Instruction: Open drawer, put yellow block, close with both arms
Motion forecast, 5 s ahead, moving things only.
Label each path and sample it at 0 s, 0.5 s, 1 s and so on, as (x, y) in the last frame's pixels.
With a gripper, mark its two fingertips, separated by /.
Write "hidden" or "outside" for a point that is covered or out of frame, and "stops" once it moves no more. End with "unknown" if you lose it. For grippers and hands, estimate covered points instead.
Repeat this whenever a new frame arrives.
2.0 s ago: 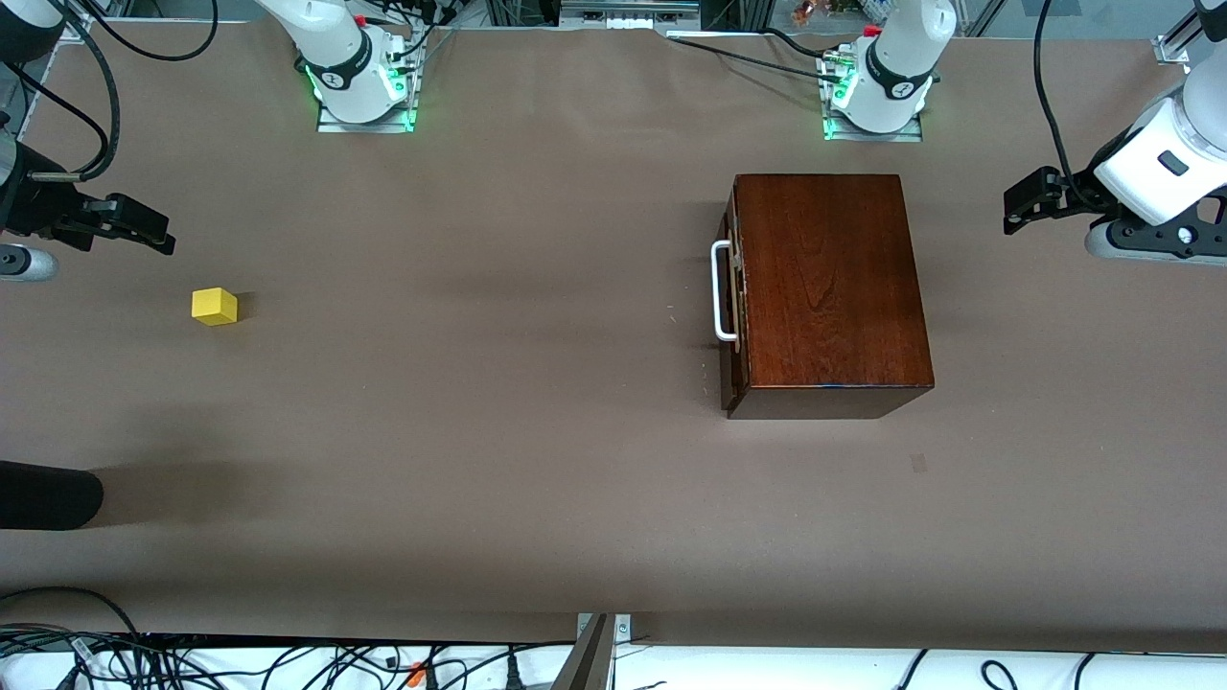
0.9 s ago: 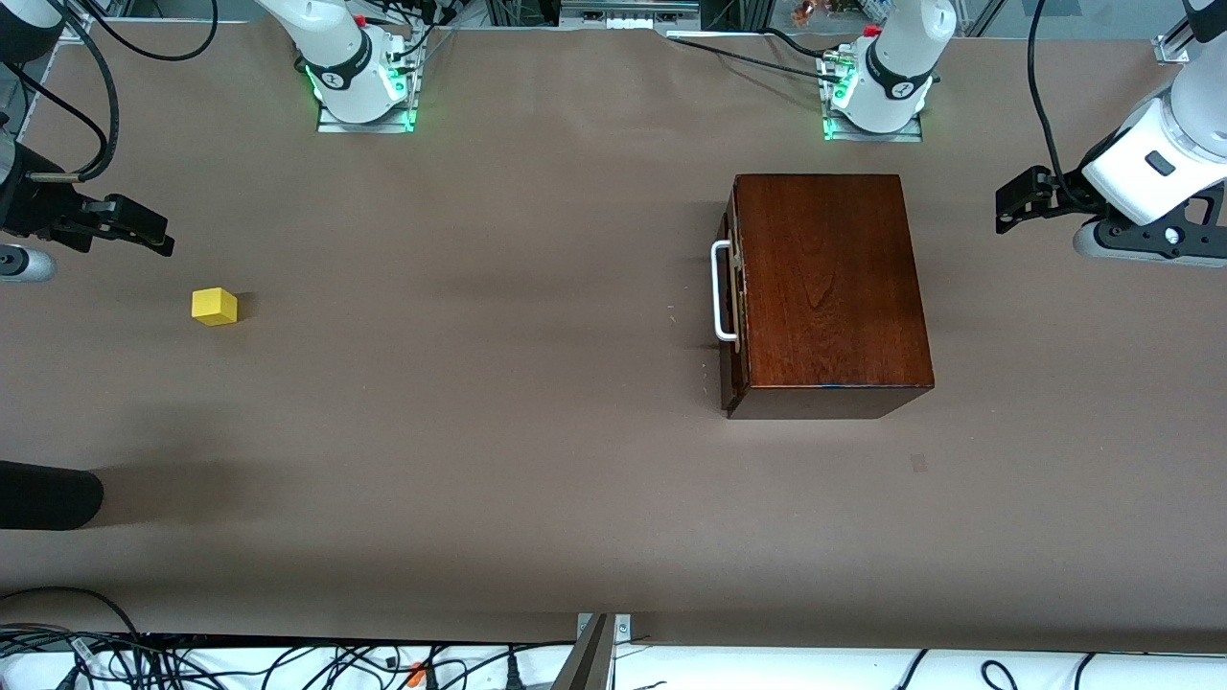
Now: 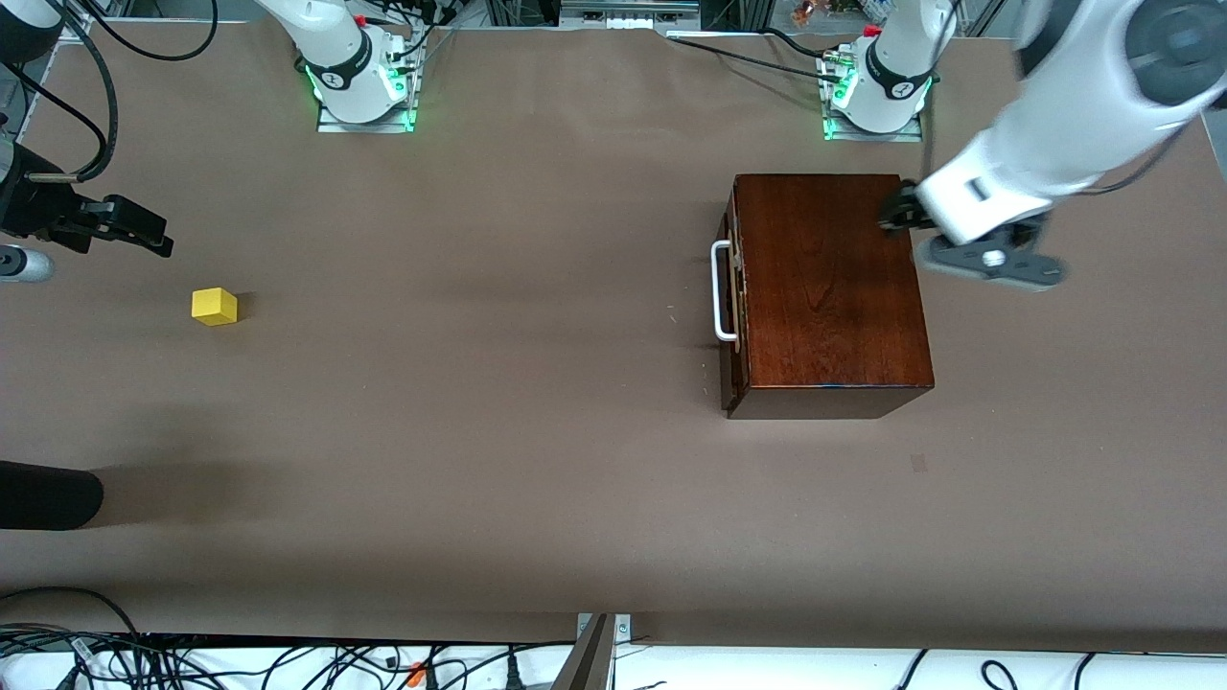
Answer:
wooden drawer with white handle: (813, 293) (813, 293) (813, 293) (813, 293) (813, 293) (813, 293) (813, 293) (809, 293) (800, 293) (779, 293) (763, 293)
robot's left gripper: (890, 232)/(963, 247) (742, 250)/(809, 260) (679, 269)/(739, 278) (678, 274)/(734, 283) (679, 277)/(731, 284) (677, 277)/(728, 284) (674, 277)/(724, 284) (672, 280)/(722, 286) (657, 287)/(708, 291) (632, 289)/(684, 294) (618, 291)/(670, 294)

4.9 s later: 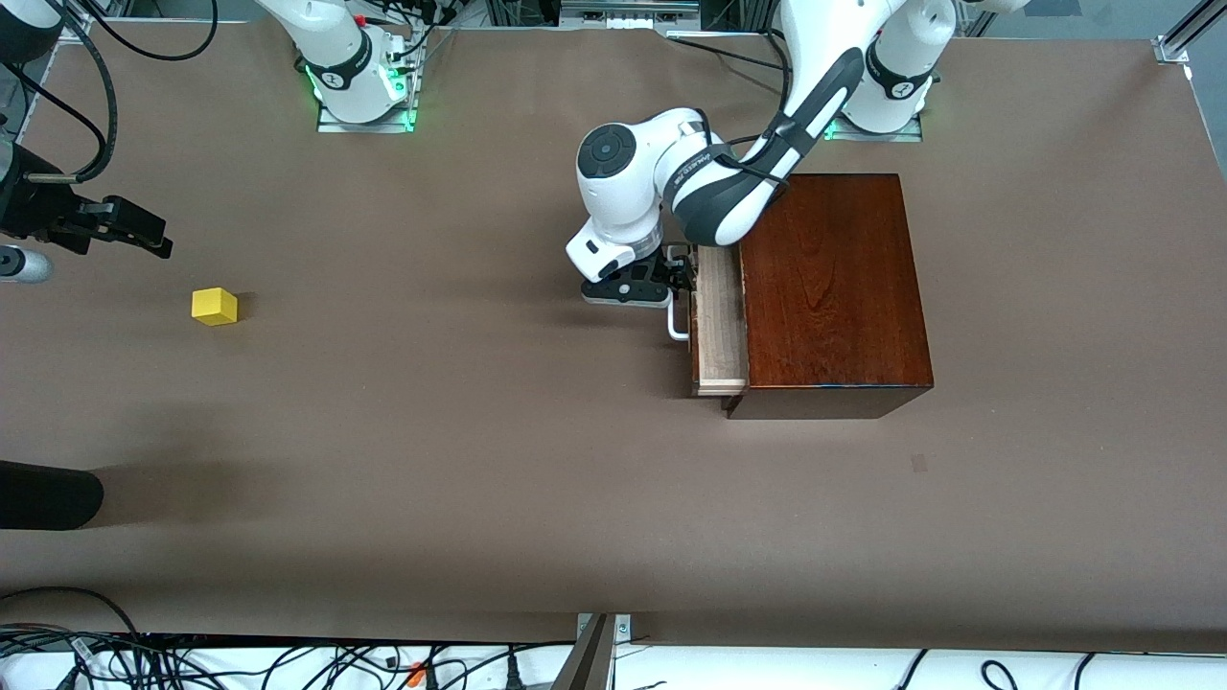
yellow block: (215, 305) (215, 305) (215, 305) (215, 305) (215, 305) (215, 305) (215, 305) (215, 305) (214, 304) (191, 290) (147, 264)
wooden drawer with white handle: (769, 293) (746, 293) (735, 293) stops
robot's left gripper: (622, 291)/(673, 294) (598, 290)/(650, 294) (586, 289)/(639, 294) (599, 264)/(657, 265) (688, 235)/(757, 234) (835, 231)/(912, 240) (963, 217)/(1043, 236) (1029, 225)/(1108, 235) (1018, 232)/(1096, 237) (1014, 229)/(1091, 234) (995, 212)/(1072, 220)
robot's right gripper: (90, 247)/(166, 251) (90, 247)/(166, 251) (89, 248)/(165, 252) (29, 233)/(110, 240) (7, 242)/(83, 242) (110, 290)/(171, 286) (160, 315)/(215, 310) (187, 324)/(236, 317) (205, 320)/(236, 315) (175, 318)/(205, 311) (115, 284)/(152, 284)

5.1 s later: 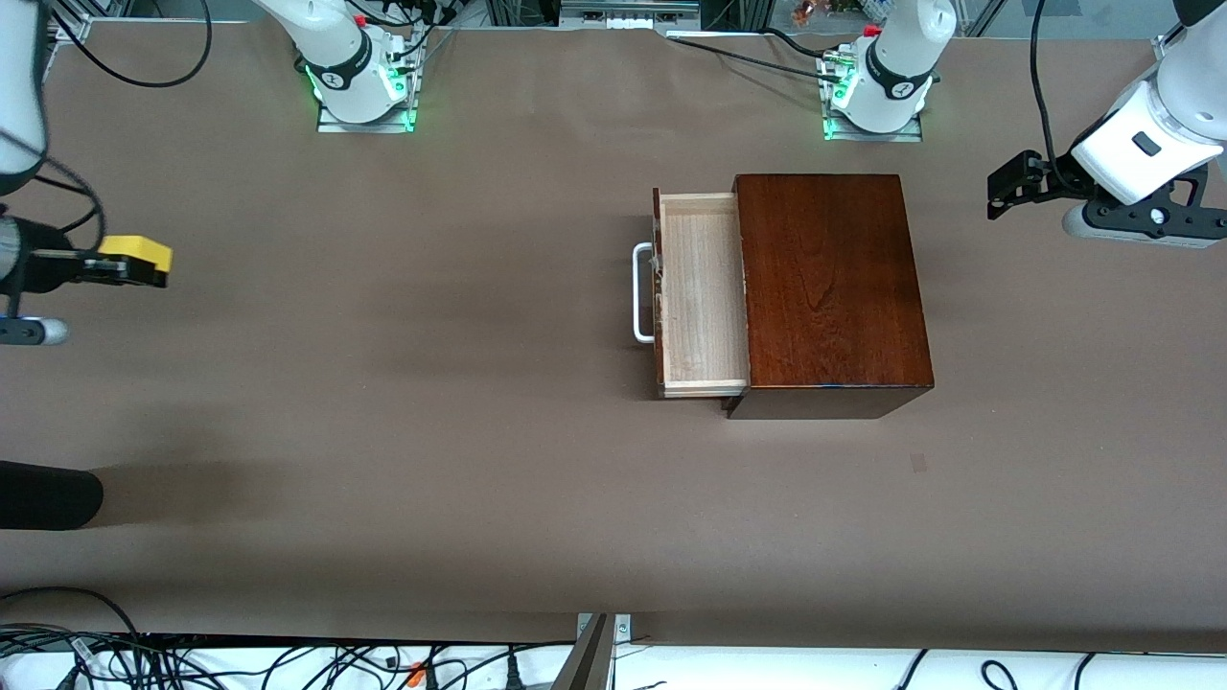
yellow block: (138, 259) (321, 227) (504, 219) (636, 227) (670, 243) (688, 261) stops
robot's left gripper: (993, 211)/(1071, 219) (979, 207)/(1057, 218) (983, 209)/(1061, 219) (984, 211)/(1063, 221) (985, 213)/(1064, 221) (985, 213)/(1063, 222) (984, 213)/(1063, 221) (980, 212)/(1059, 221) (939, 185)/(1013, 202) (806, 193)/(858, 236) (691, 222)/(717, 280)
robot's right gripper: (128, 277)/(165, 279) (293, 237)/(328, 258) (485, 217)/(506, 249) (617, 221)/(628, 254) (673, 241)/(679, 272) (686, 258)/(690, 287) (684, 254)/(689, 294) (665, 220)/(673, 277) (489, 210)/(527, 268) (292, 219)/(356, 257) (167, 225)/(237, 243)

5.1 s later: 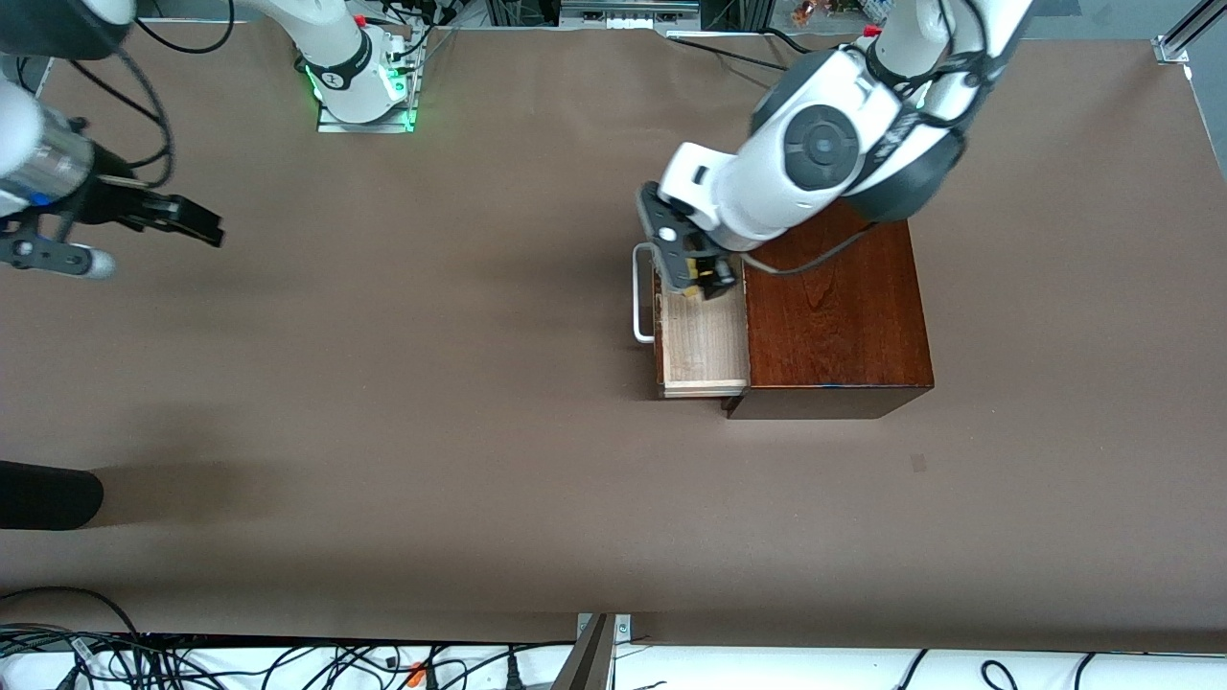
wooden drawer with white handle: (734, 293) (734, 293) (734, 293) (744, 293) (772, 293) (801, 293) (812, 293) stops
robot's left gripper: (669, 223)/(690, 283) (613, 256)/(611, 308) (617, 274)/(608, 322) (636, 270)/(627, 319) (666, 283)/(661, 334) (692, 289)/(690, 341) (700, 291)/(699, 344) (704, 291)/(704, 344) (703, 287)/(705, 341) (732, 248)/(759, 305) (859, 219)/(913, 267)
robot's right gripper: (146, 225)/(216, 239) (103, 228)/(175, 236) (95, 228)/(170, 236) stops

